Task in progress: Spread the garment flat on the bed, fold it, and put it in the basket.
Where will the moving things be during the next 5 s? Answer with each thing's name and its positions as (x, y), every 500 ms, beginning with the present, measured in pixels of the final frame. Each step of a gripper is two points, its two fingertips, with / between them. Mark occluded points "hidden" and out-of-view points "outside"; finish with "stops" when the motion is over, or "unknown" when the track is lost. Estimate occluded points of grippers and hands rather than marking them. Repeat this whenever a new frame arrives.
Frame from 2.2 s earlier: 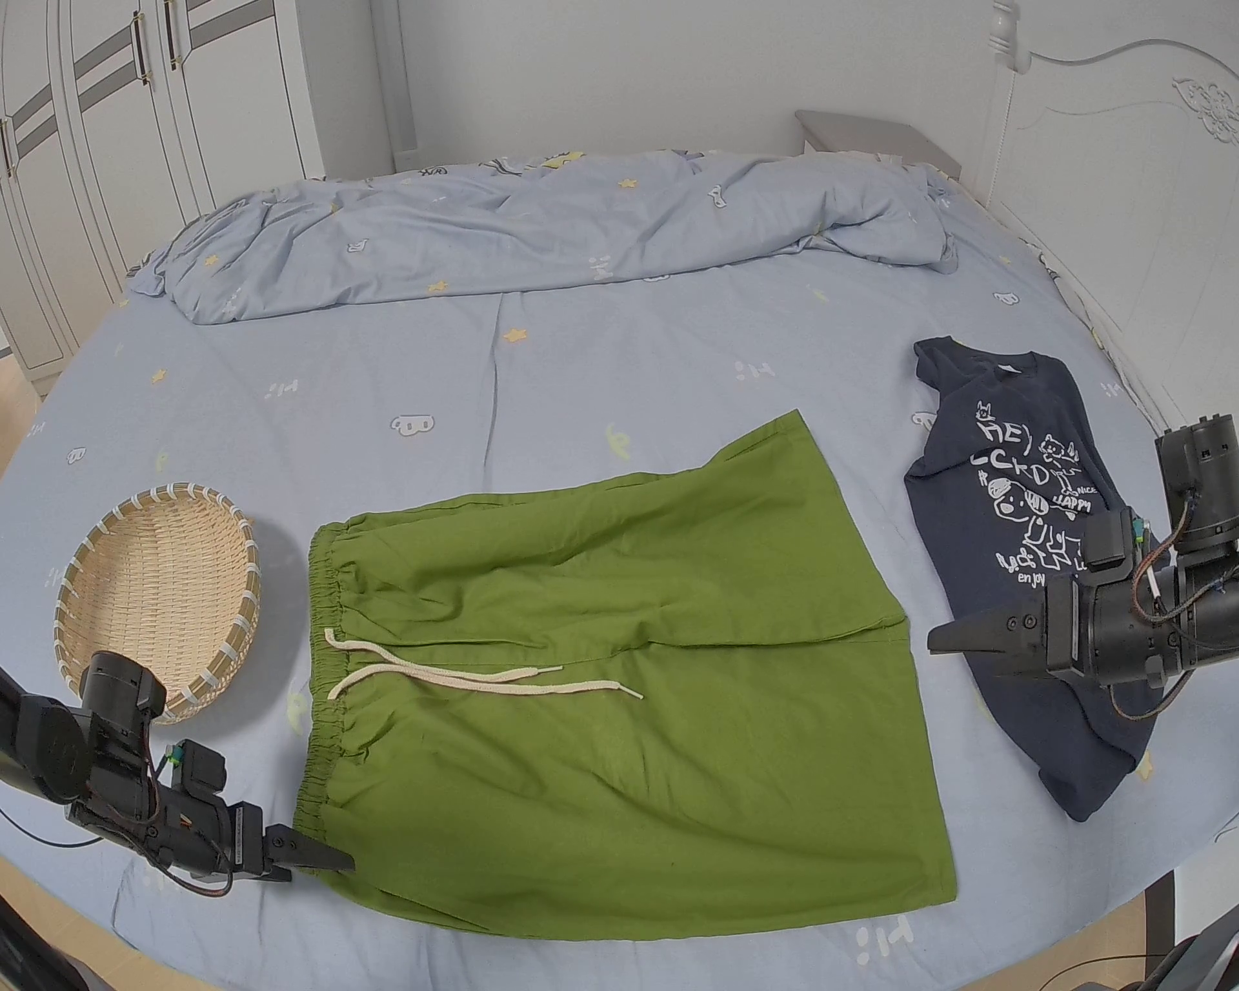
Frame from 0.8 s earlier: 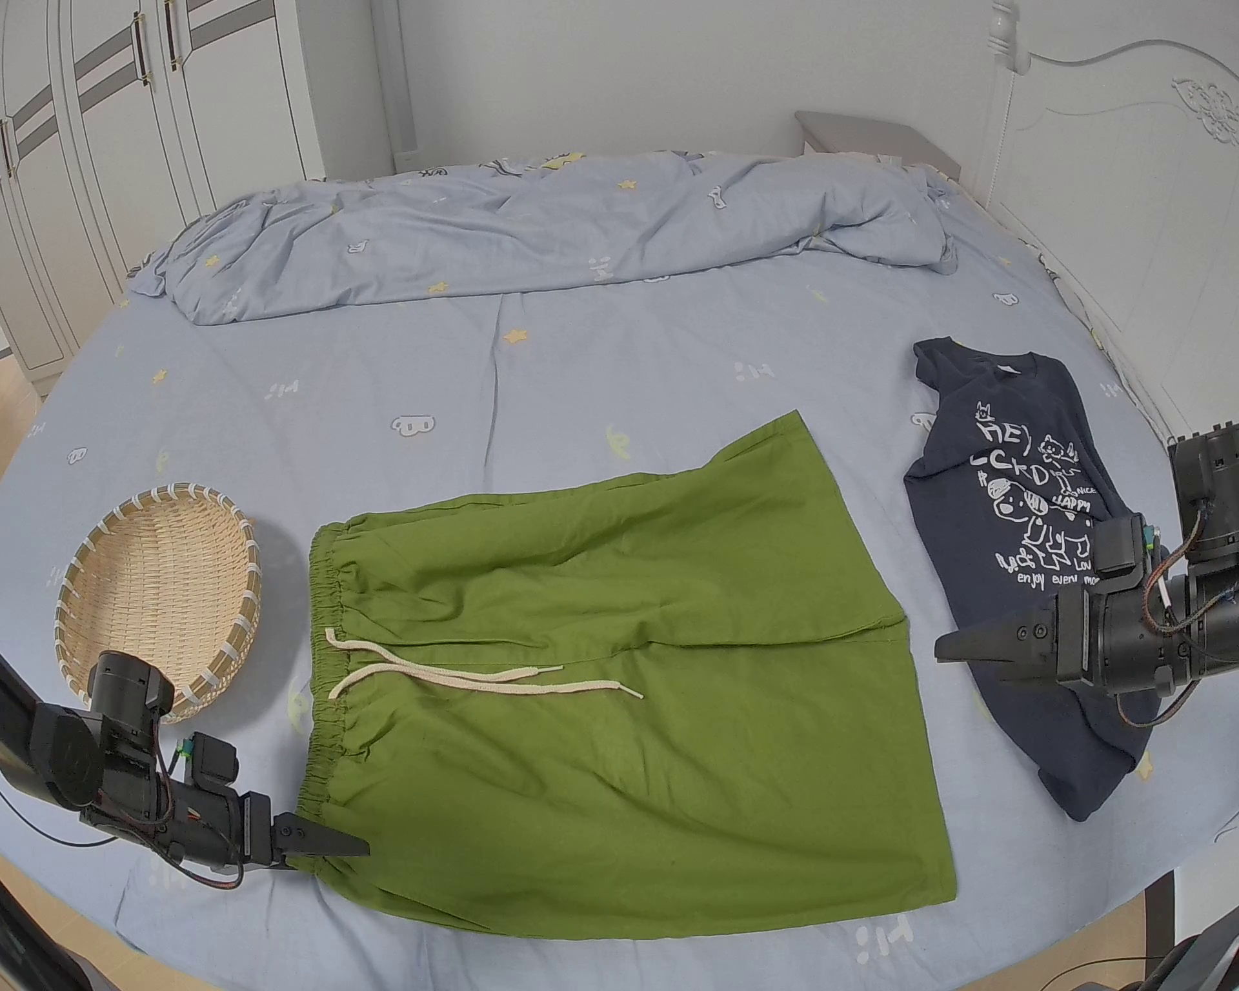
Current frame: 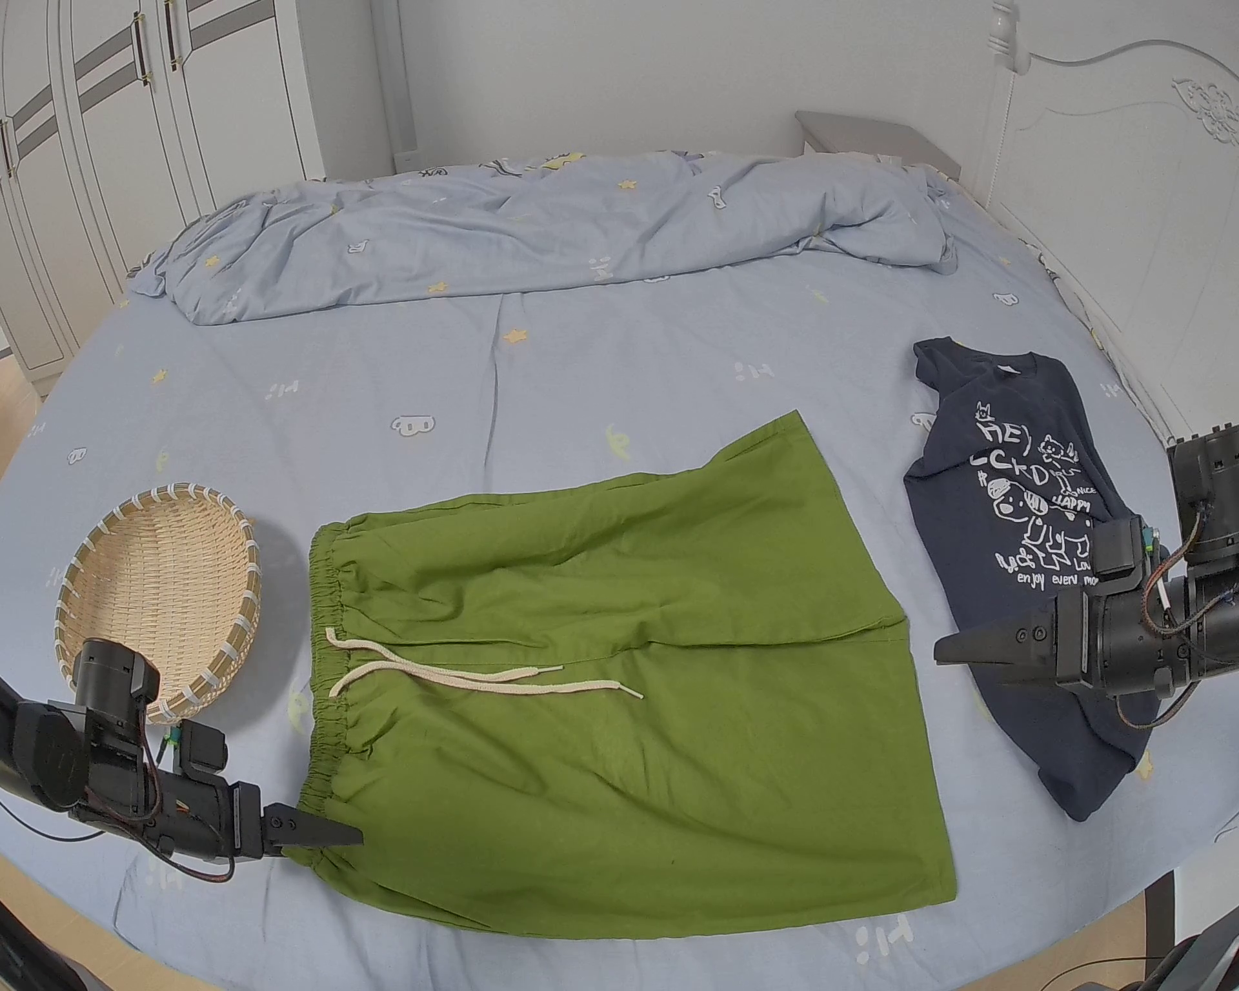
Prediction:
green shorts: (629, 697) (627, 698) (625, 699) (618, 695) (616, 693) (616, 693) (616, 693) (616, 693) (619, 697) (616, 673) (615, 627)
robot's left gripper: (305, 841)/(358, 833) (327, 842)/(331, 841) (286, 851)/(292, 851) (254, 809)/(260, 808) (261, 805)/(267, 804) (264, 805)/(270, 804) (264, 803)/(269, 802) (263, 802)/(269, 801) (261, 801)/(266, 800) (258, 815)/(264, 814) (230, 706)/(236, 703)
robot's right gripper: (939, 653)/(998, 675) (939, 653)/(998, 675) (934, 671)/(994, 693) (922, 791)/(968, 801) (901, 870)/(943, 877) (876, 891)/(917, 888) (870, 888)/(906, 889) (867, 887)/(899, 887) (896, 916)/(899, 916) (923, 882)/(925, 882) (952, 619)/(954, 622)

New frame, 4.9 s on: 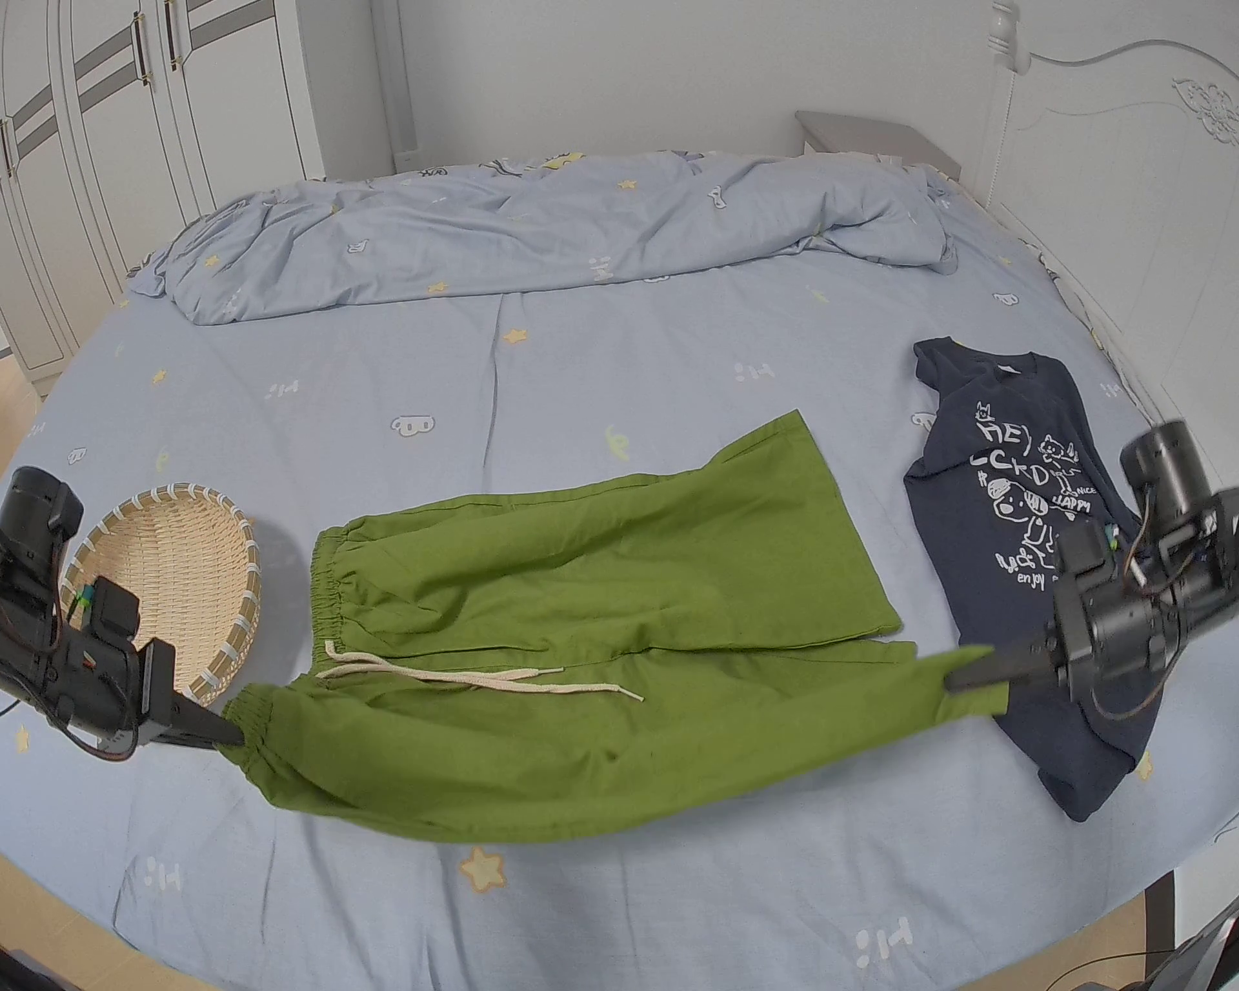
green shorts: (612, 646) (625, 550) (615, 558) (604, 566) (612, 548) (619, 539) (613, 556) (611, 561) (609, 565) (608, 566) (608, 554)
robot's left gripper: (234, 738)/(240, 736) (230, 561)/(236, 556) (268, 497)/(274, 491) (288, 515)/(293, 510) (291, 524)/(296, 519) (284, 538)/(289, 534) (287, 545)/(293, 541) (294, 532)/(300, 528) (305, 535)/(312, 530) (314, 546)/(379, 494) (367, 480)/(421, 408)
robot's right gripper: (948, 690)/(950, 692) (914, 391)/(919, 395) (839, 414)/(845, 418) (837, 477)/(843, 480) (831, 456)/(837, 458) (819, 357)/(825, 359) (832, 418)/(837, 420) (836, 443)/(842, 445) (828, 461)/(834, 462) (785, 478)/(859, 495) (806, 501)/(878, 530)

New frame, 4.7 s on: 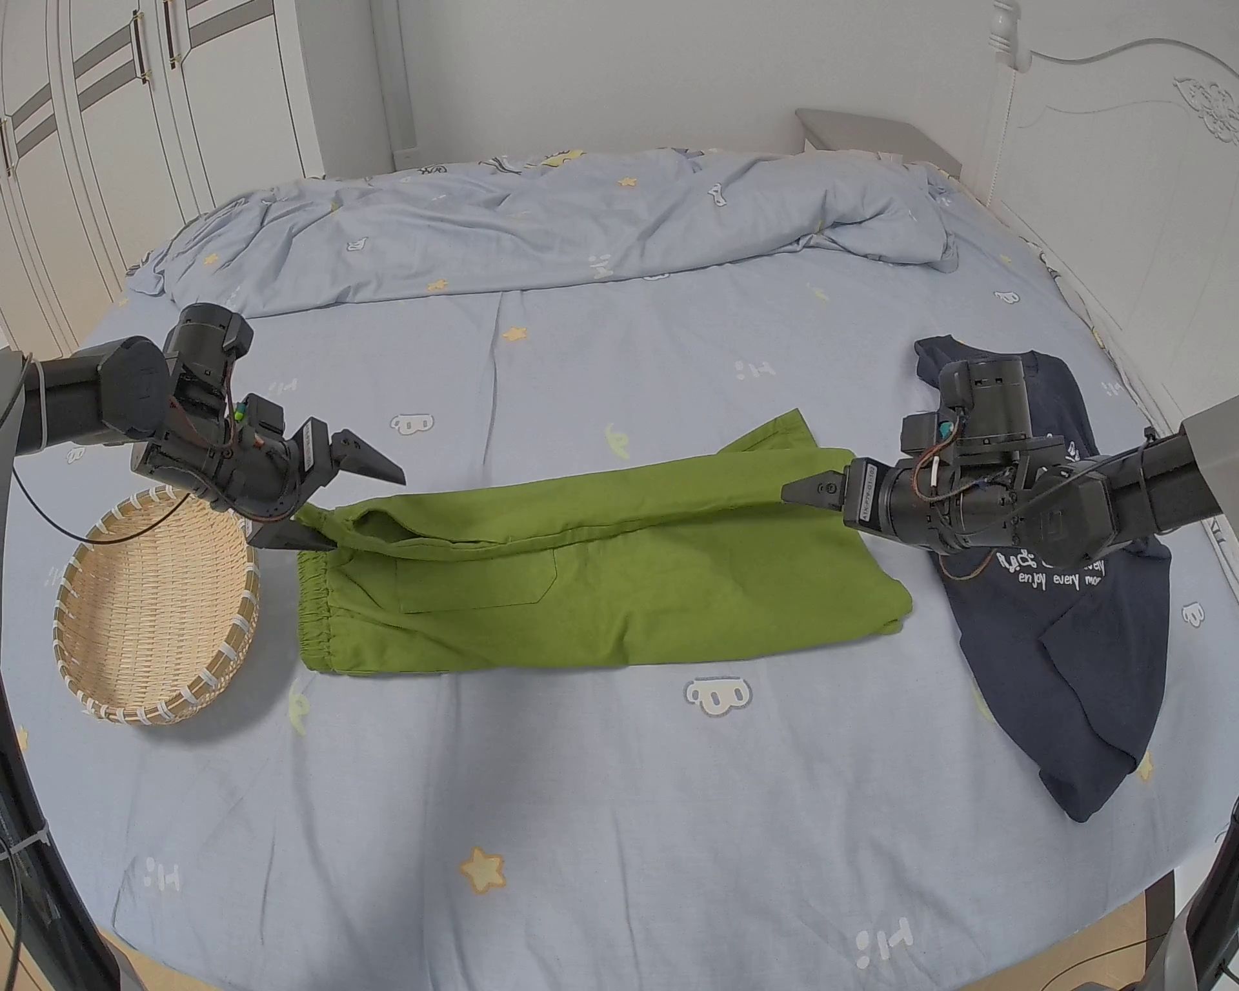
green shorts: (608, 565) (608, 547) (606, 544) stops
robot's left gripper: (337, 534)/(402, 476) (365, 477)/(414, 405) (360, 478)/(407, 407) (322, 512)/(378, 443) (293, 577)/(355, 535) (324, 582)/(392, 550) (315, 576)/(382, 542) (327, 566)/(389, 524) (338, 569)/(394, 521) (352, 544)/(361, 536) (348, 516)/(357, 507)
robot's right gripper: (787, 495)/(861, 518) (822, 486)/(893, 518) (842, 470)/(911, 505) (875, 452)/(926, 503) (898, 441)/(939, 500) (895, 448)/(938, 507) (893, 452)/(936, 511) (889, 458)/(932, 516) (889, 458)/(932, 516) (892, 457)/(935, 515) (882, 519)/(926, 572)

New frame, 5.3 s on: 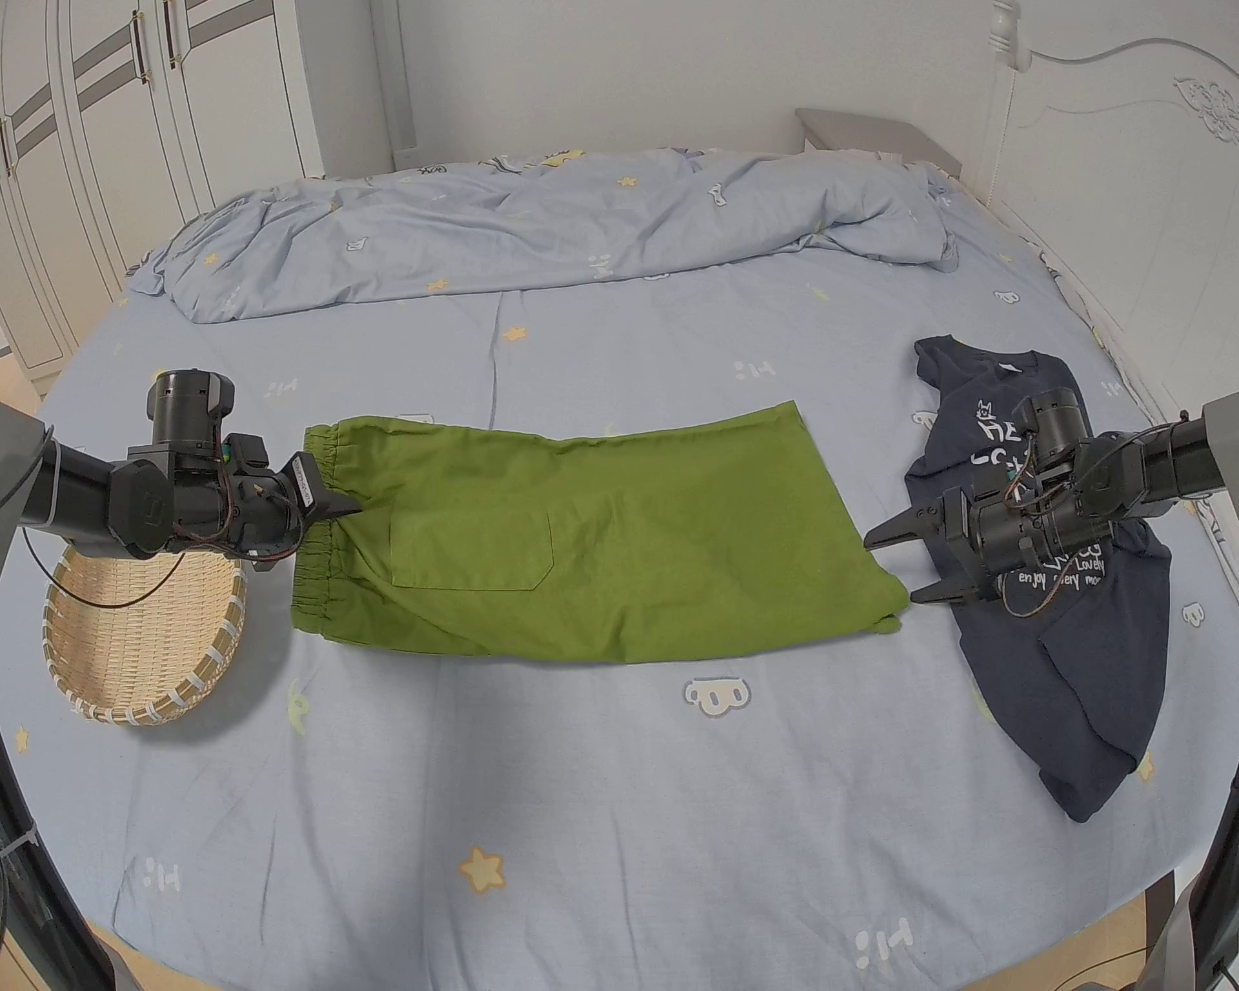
green shorts: (594, 538) (594, 538) (594, 538) (594, 535) (597, 584) (604, 697) (581, 735) (549, 751) (517, 766) (531, 757) (575, 752)
robot's left gripper: (347, 513)/(357, 503) (347, 512)/(357, 503) (346, 511)/(356, 501) (343, 509)/(353, 499) (339, 548)/(350, 540) (325, 667)/(336, 662) (316, 723)/(328, 719) (304, 726)/(316, 722) (205, 689)/(217, 687) (265, 657)/(282, 652) (437, 635)/(462, 630)
robot's right gripper: (867, 545)/(912, 595) (837, 570)/(883, 620) (838, 576)/(878, 624) (872, 592)/(876, 598) (894, 618)/(899, 624) (931, 775)/(936, 777) (938, 841)/(943, 842) (931, 775)/(978, 803) (989, 595)/(1025, 649) (997, 585)/(1031, 641) (997, 583)/(1032, 639)

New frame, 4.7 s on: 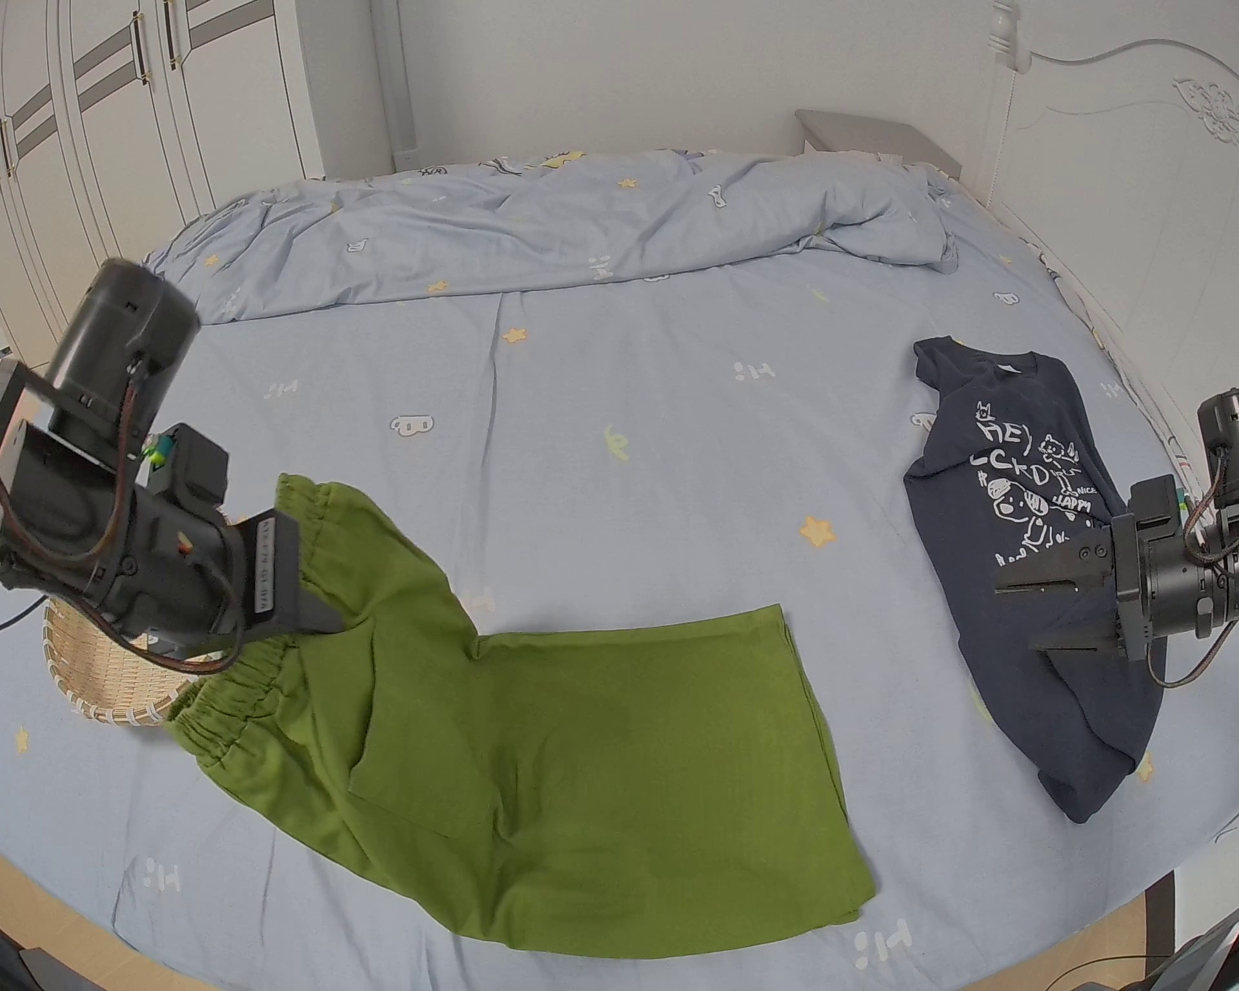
green shorts: (538, 751) (600, 753) (631, 770) (649, 781) (658, 788) (658, 788) (662, 786) (672, 785) (681, 784) (680, 780) (663, 769)
robot's left gripper: (320, 629)/(340, 624) (532, 657)/(559, 651) (630, 680)/(663, 670) (691, 670)/(835, 593) (507, 665)/(631, 591) (433, 724)/(519, 696) (452, 738)/(535, 714) (492, 749)/(577, 730) (552, 777)/(641, 768) (577, 779)/(667, 772) (625, 778)/(637, 777)
robot's right gripper: (997, 584)/(1032, 639) (996, 585)/(1031, 640) (995, 588)/(1030, 643) (995, 589)/(1030, 643) (921, 625)/(963, 665) (662, 706)/(743, 719) (644, 833)/(729, 836) (743, 846)/(811, 846) (750, 833)/(814, 836) (751, 832)/(815, 835) (752, 823)/(817, 827)

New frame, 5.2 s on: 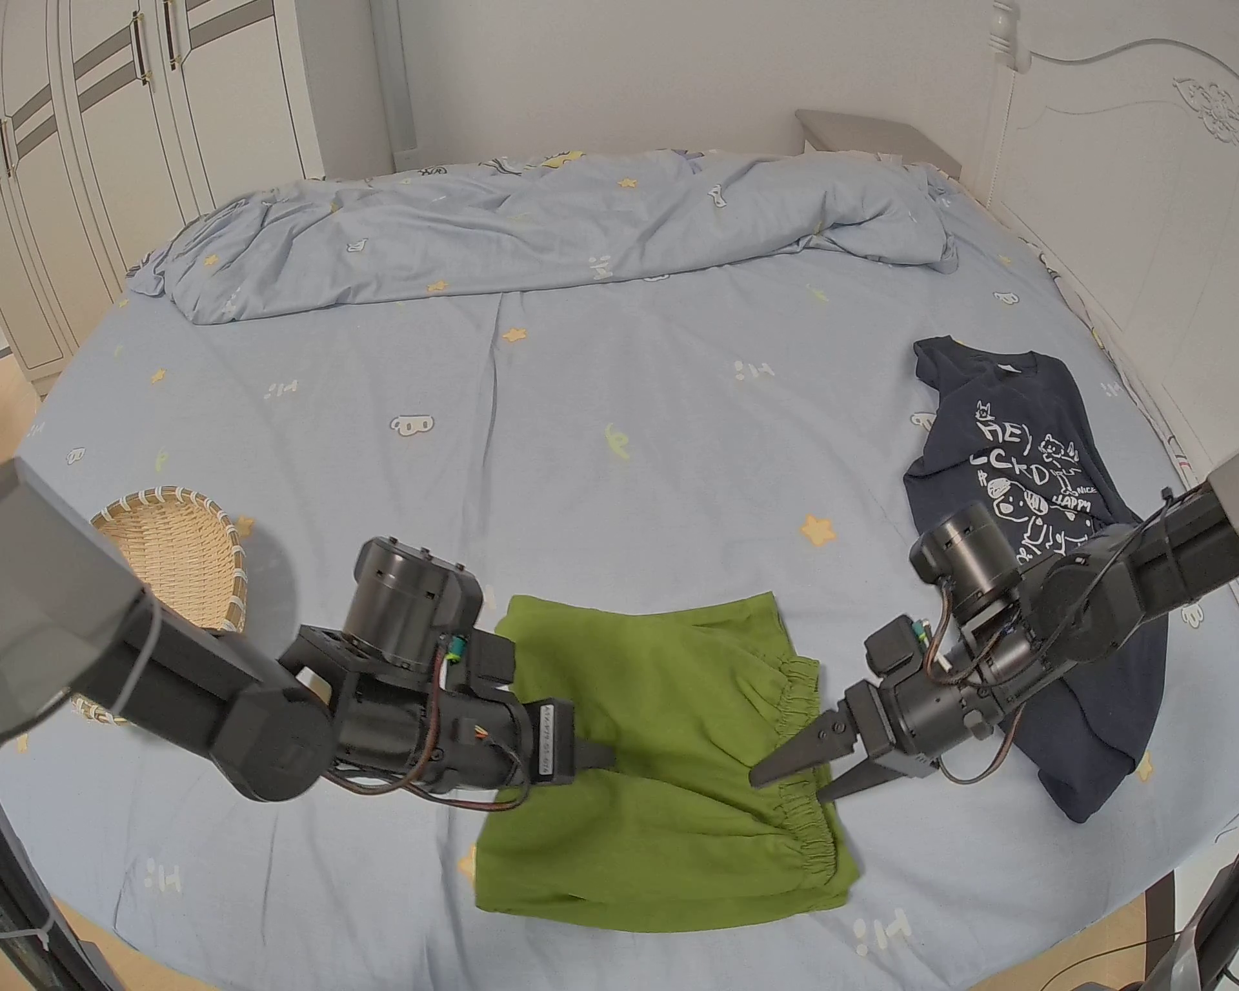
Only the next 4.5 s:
green shorts: (656, 765) (518, 722) (450, 660) (445, 655) (413, 634) (349, 560) (290, 499) (276, 579) (261, 630) (256, 629)
woven wicker basket: (145, 606) (145, 606) (151, 610) (188, 621) (249, 638) (278, 646) (285, 648) (284, 648) (270, 646) (266, 641)
robot's left gripper: (599, 752)/(611, 751) (470, 684)/(484, 682) (418, 616)/(431, 613) (415, 614)/(427, 611) (401, 625)/(415, 626) (327, 556)/(339, 565) (237, 450)/(248, 453) (202, 561)/(213, 561) (197, 664)/(207, 664) (200, 657)/(256, 653)
robot's right gripper: (755, 780)/(820, 795) (879, 588)/(925, 641) (926, 561)/(966, 620) (930, 556)/(969, 616) (934, 552)/(973, 612) (951, 540)/(986, 602) (965, 527)/(997, 590) stops

